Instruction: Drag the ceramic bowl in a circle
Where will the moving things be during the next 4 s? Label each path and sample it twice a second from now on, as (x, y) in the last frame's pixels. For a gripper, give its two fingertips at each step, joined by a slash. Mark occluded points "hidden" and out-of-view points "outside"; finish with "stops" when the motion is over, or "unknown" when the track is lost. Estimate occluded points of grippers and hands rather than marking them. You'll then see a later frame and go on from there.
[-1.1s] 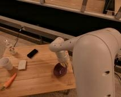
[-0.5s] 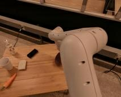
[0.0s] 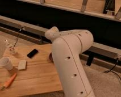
purple ceramic bowl: (55, 57) (48, 55) (41, 58) (33, 61) (26, 65) (23, 72) (26, 70) (30, 67) (33, 63)
beige rectangular sponge: (22, 65) (22, 65) (22, 65) (21, 66) (20, 66) stops
robot's right gripper: (61, 54)/(61, 54) (54, 54)/(54, 54) (45, 55)/(46, 55) (36, 57)/(37, 57) (32, 62)/(32, 61) (27, 67)/(28, 66) (27, 68)/(28, 67) (34, 70)/(39, 67) (34, 61)/(48, 57)

